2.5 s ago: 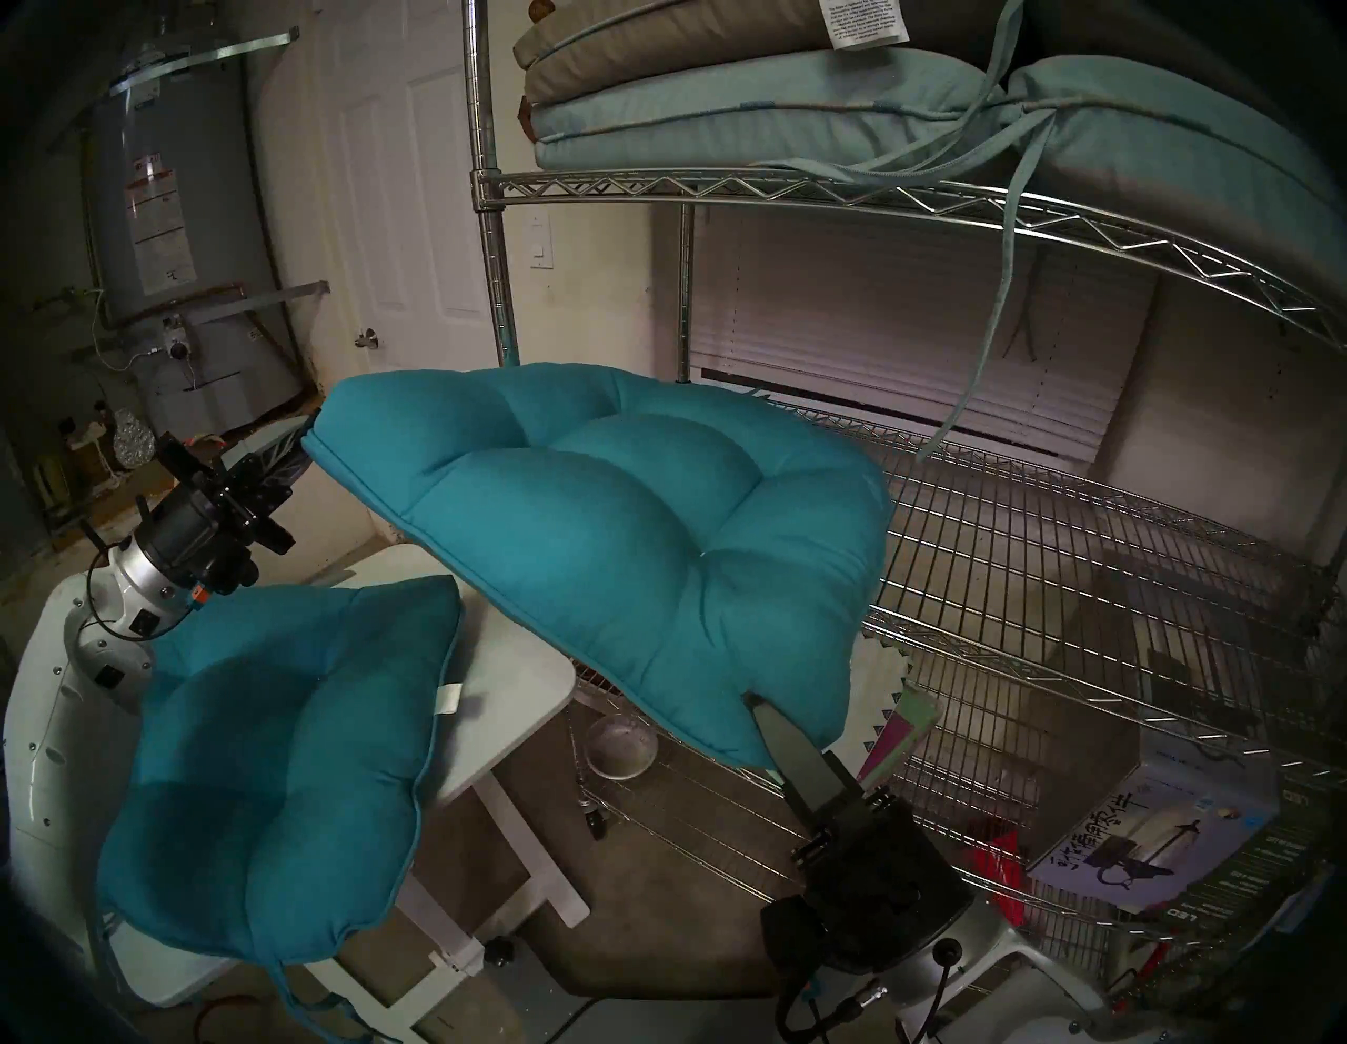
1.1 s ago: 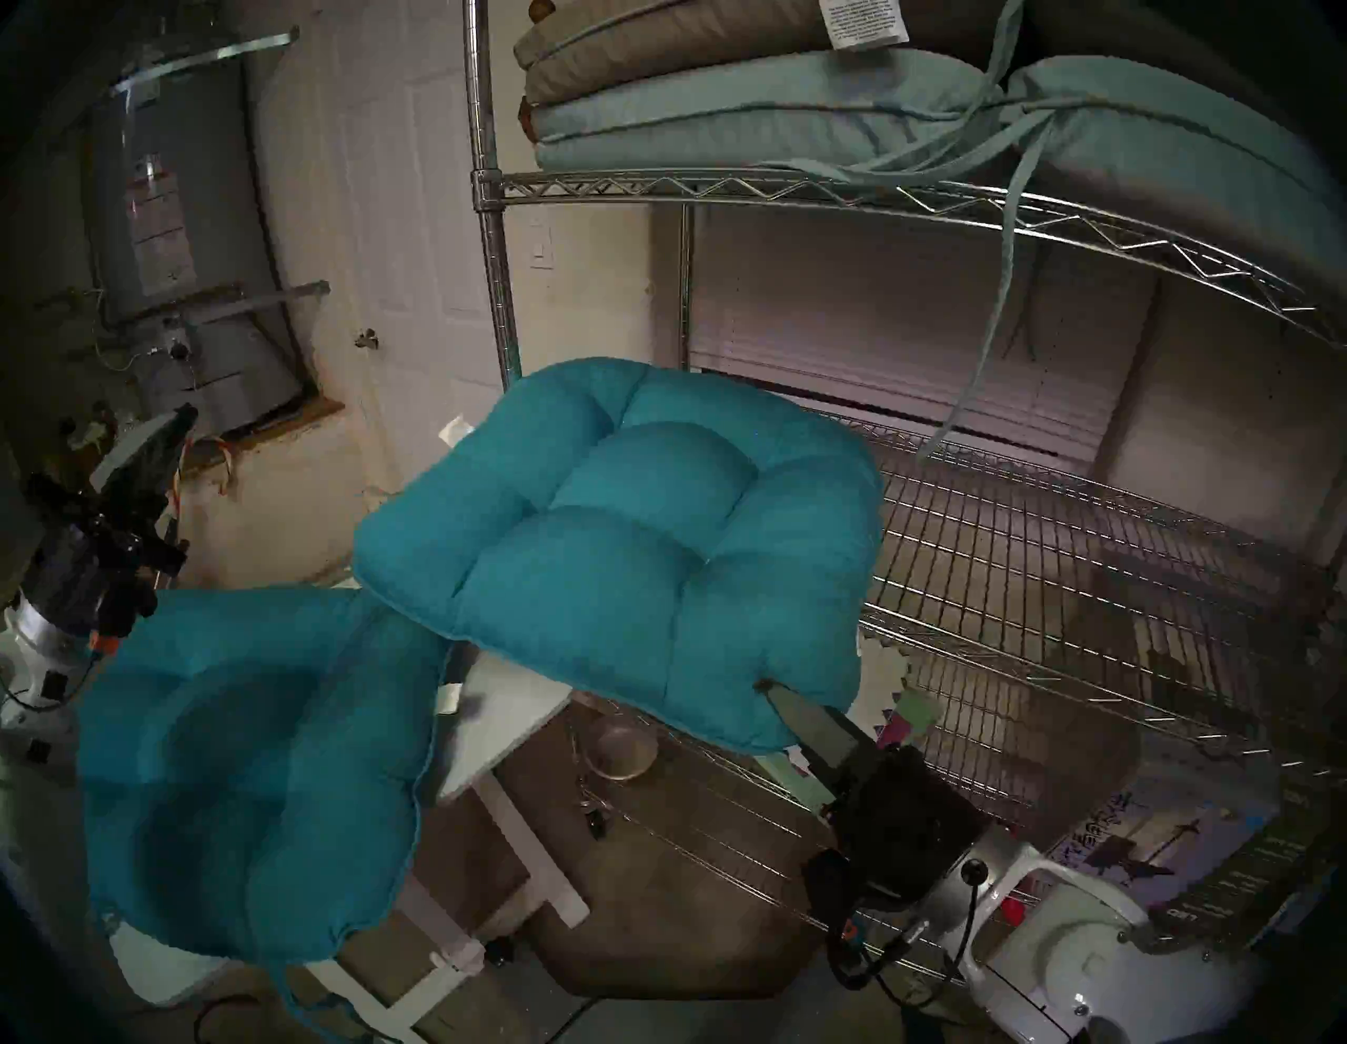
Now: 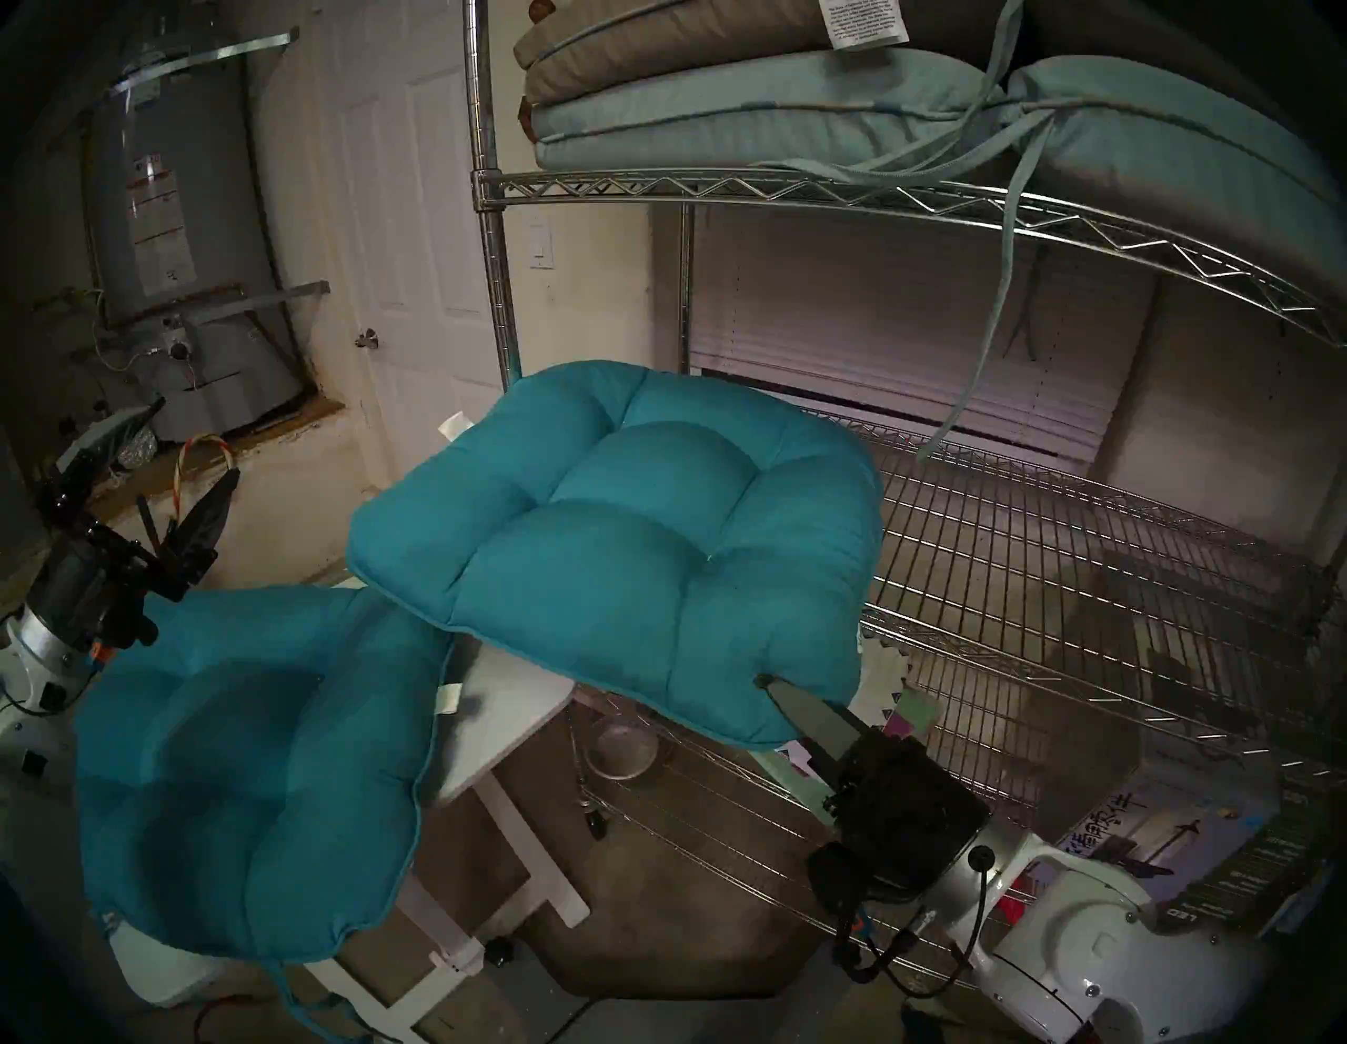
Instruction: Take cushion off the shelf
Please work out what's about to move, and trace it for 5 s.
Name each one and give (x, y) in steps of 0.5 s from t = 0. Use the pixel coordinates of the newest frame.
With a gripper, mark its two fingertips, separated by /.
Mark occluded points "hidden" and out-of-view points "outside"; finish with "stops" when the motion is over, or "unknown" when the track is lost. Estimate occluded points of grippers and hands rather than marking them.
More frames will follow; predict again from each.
robot's left gripper: (156, 408)/(225, 470) (160, 408)/(228, 473) (159, 447)/(227, 506) (200, 504)/(256, 558) (249, 532)/(291, 581) (283, 533)/(317, 579) (323, 536)/(346, 578) (343, 516)/(361, 553) (354, 512)/(374, 543) (377, 510)/(395, 536) (398, 502)/(415, 527)

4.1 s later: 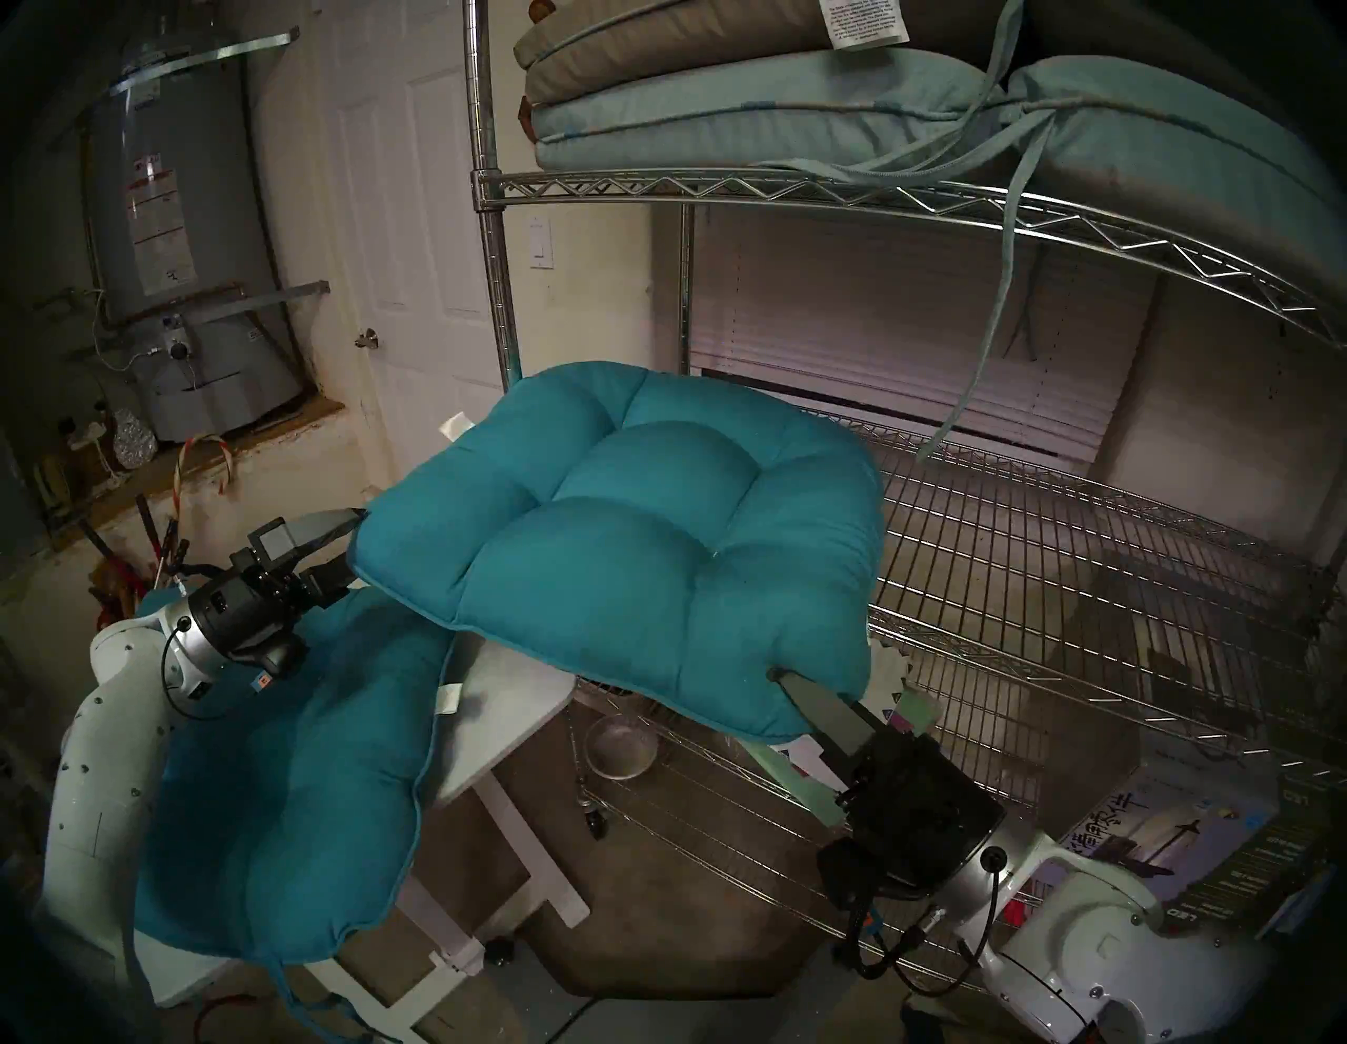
teal tufted cushion: (636, 530) (641, 528) (645, 526) (636, 527) (613, 533) (586, 538) (557, 547) (532, 556) (512, 563) (502, 568) (492, 574)
robot's left gripper: (358, 511)/(379, 540) (382, 509)/(400, 534) (401, 503)/(412, 520) (384, 489)/(389, 495) (336, 473)/(343, 480) (285, 458)/(293, 466) (227, 464)/(238, 470) (189, 476)/(199, 481) (169, 490)/(180, 496) (158, 502)/(168, 507) (136, 514)/(147, 519)
robot's right gripper: (785, 671)/(786, 673) (788, 668)/(789, 671) (795, 664)/(795, 666) (786, 672)/(787, 674) (760, 698)/(761, 700) (737, 721)/(738, 723) (714, 745)/(715, 747) (695, 767)/(696, 769) (691, 775)/(692, 776) (690, 780)/(691, 781) (695, 795)/(696, 796)

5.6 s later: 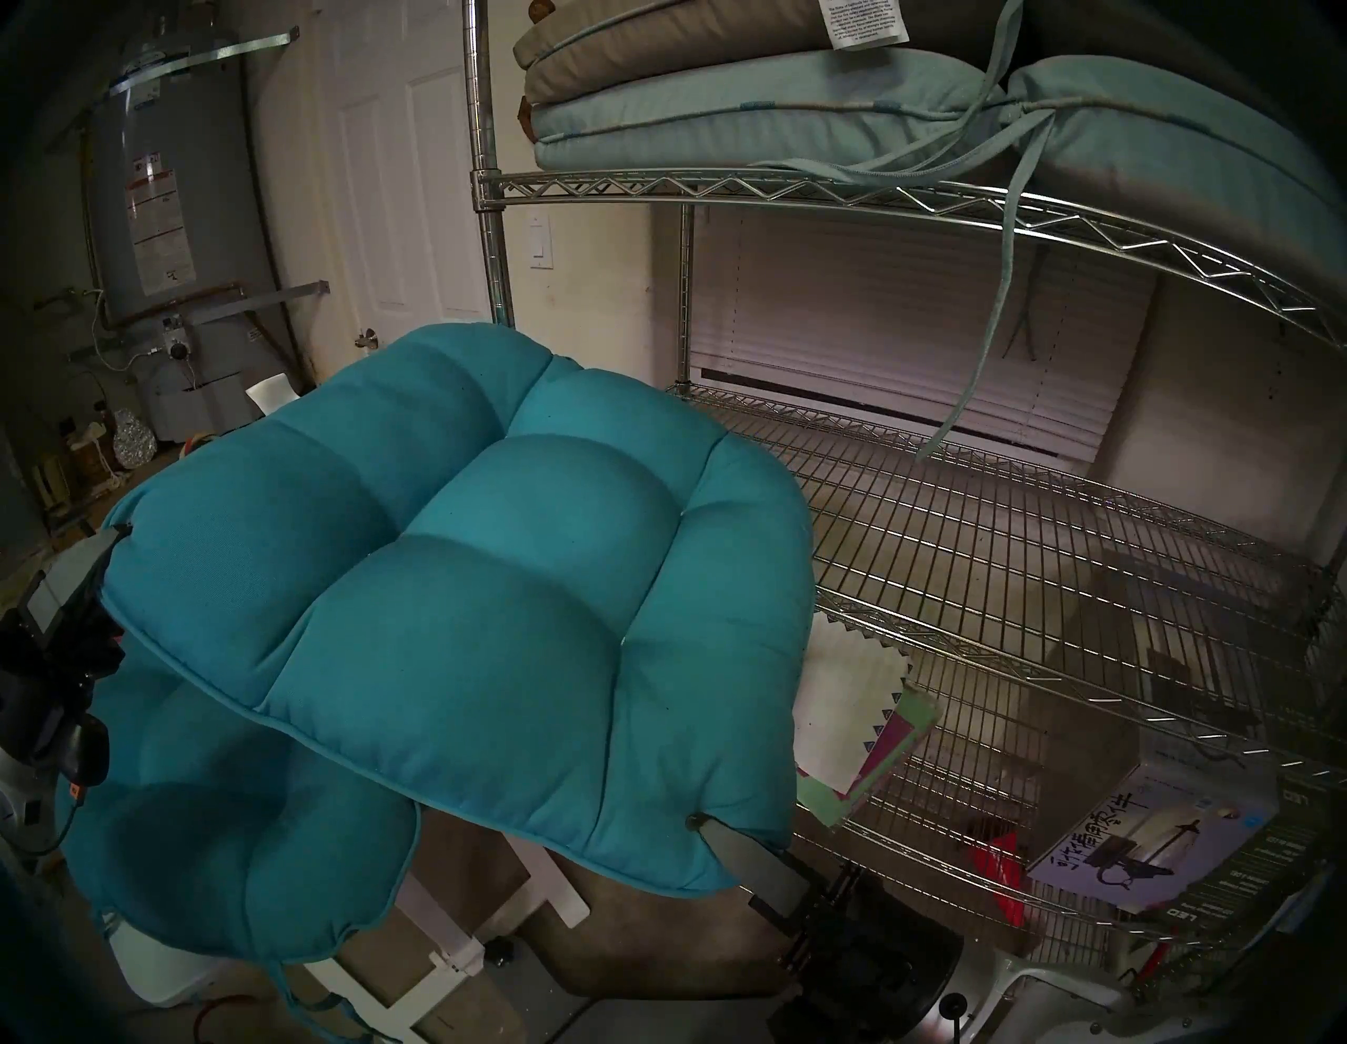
teal tufted cushion: (480, 587) (465, 602) (434, 623) (408, 625) (381, 627) (347, 631) (324, 639) (298, 655) (277, 673) (266, 678) (258, 683)
robot's left gripper: (124, 529)/(135, 533) (105, 534)/(115, 539) outside/(85, 545) outside stops
robot's right gripper: (706, 812)/(707, 813) (711, 820)/(712, 821) (696, 801)/(696, 802) (659, 804)/(660, 804) (616, 798)/(618, 798) (573, 795)/(575, 795) (528, 810)/(531, 810) (494, 828)/(497, 828) (464, 848)/(467, 848) (436, 858)/(439, 858) (401, 872)/(405, 871)

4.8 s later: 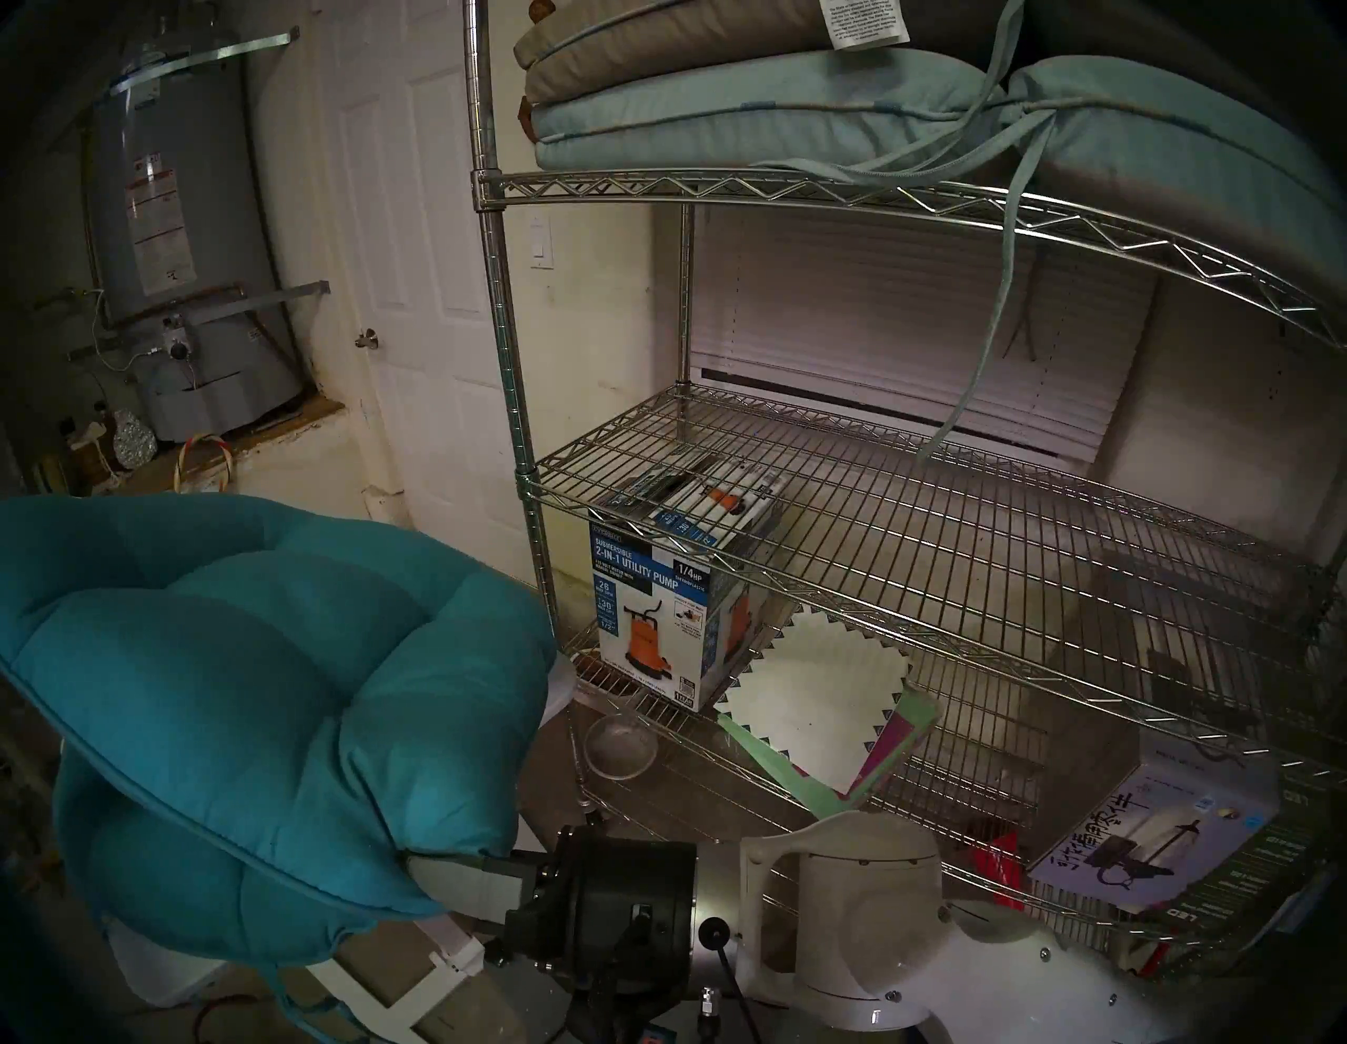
teal tufted cushion: (261, 682) (254, 684) (246, 687) (235, 692) (230, 695) (226, 698) (220, 704) (216, 712) stops
robot's right gripper: (414, 866)/(418, 865) (379, 880)/(383, 879) (342, 885)/(346, 884) (305, 887)/(308, 886) (276, 897)/(280, 896) (259, 914)/(262, 913) (254, 928)/(256, 927) (253, 939)/(255, 938) stops

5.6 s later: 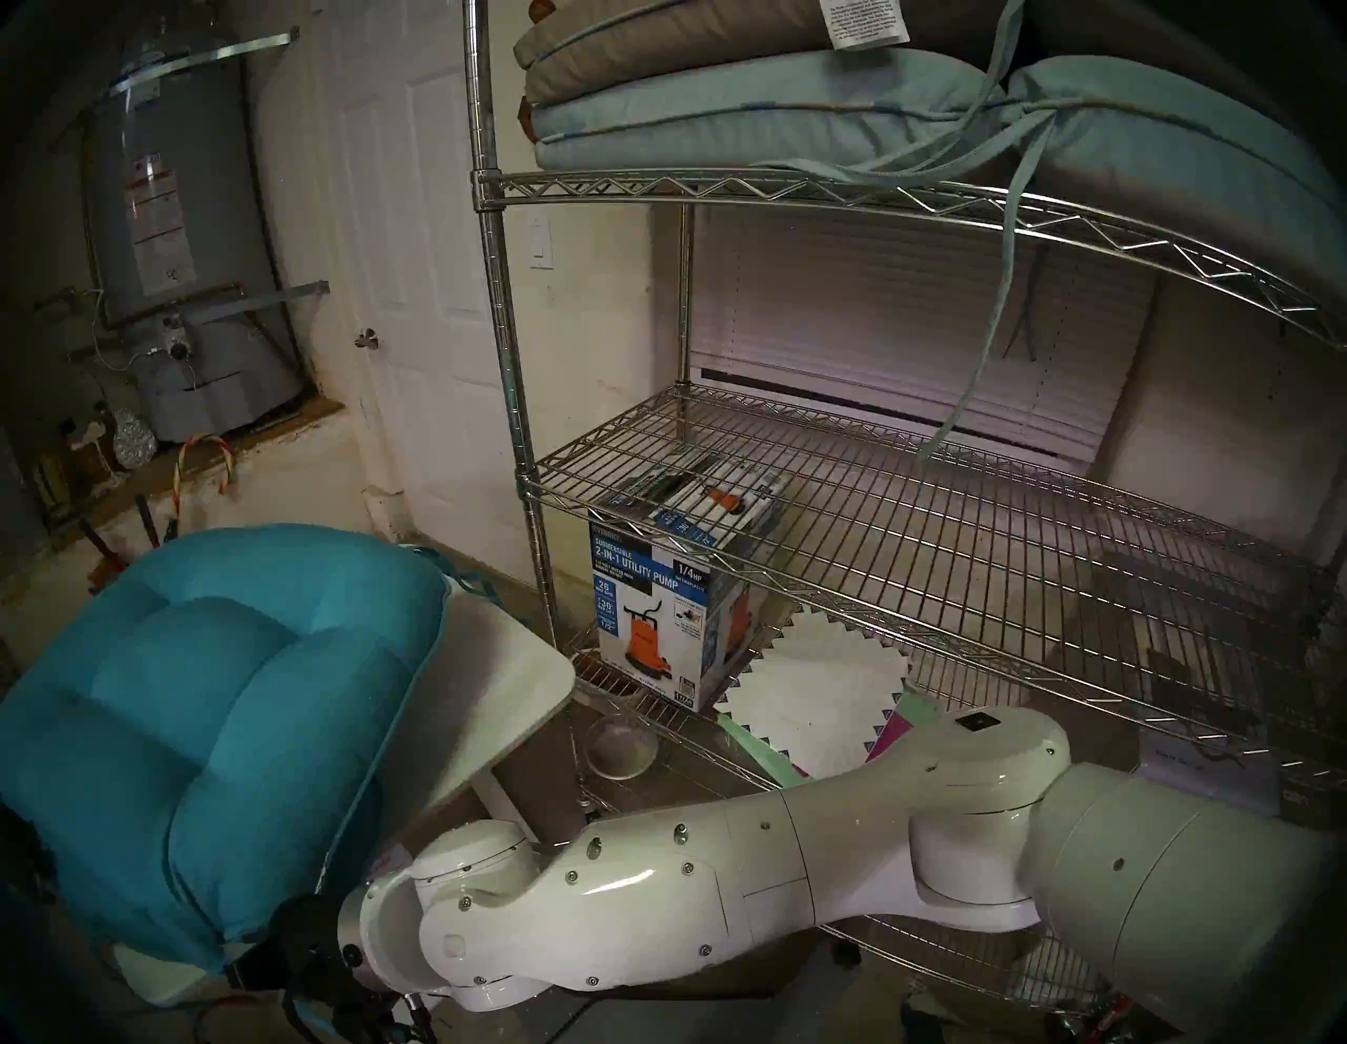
teal tufted cushion: (210, 720) (211, 720) (212, 720) (214, 720) (219, 719) (225, 714) (232, 707) stops
robot's right gripper: (245, 946)/(247, 946) outside/(261, 953) outside/(268, 952) outside/(276, 954) (244, 944)/(302, 943) (264, 927)/(339, 917) (294, 922)/(372, 910) (330, 926)/(408, 910) (413, 901)/(489, 883) (481, 871)/(555, 855) (535, 793)/(607, 790)

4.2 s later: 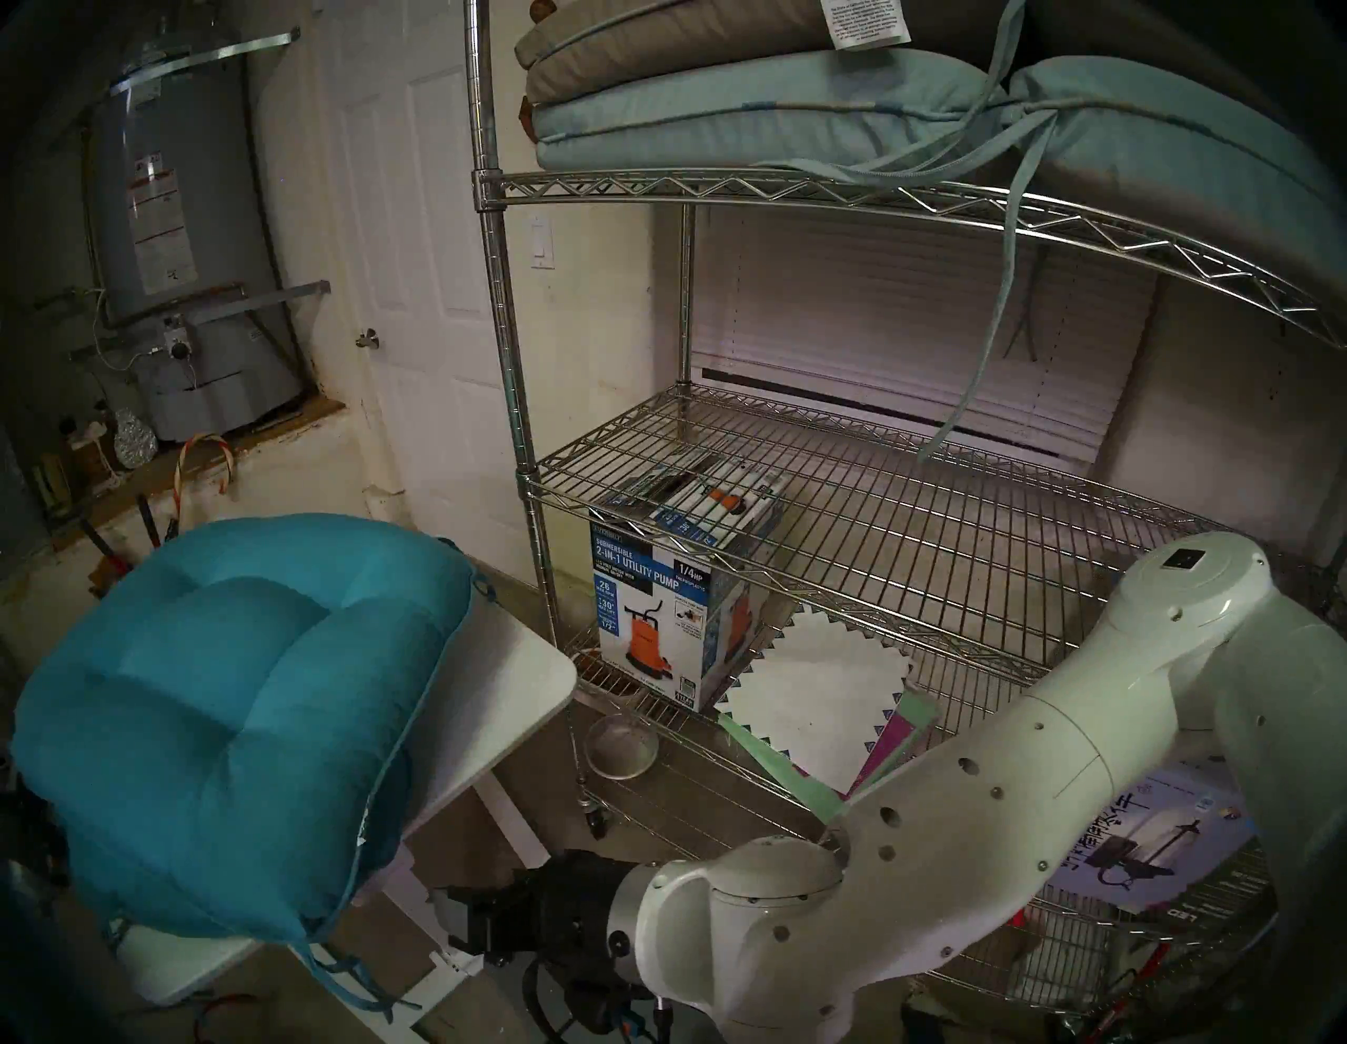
robot's right gripper: (442, 889)/(518, 871) (507, 850)/(581, 838) (549, 758)/(620, 760) (567, 721)/(635, 726) stops

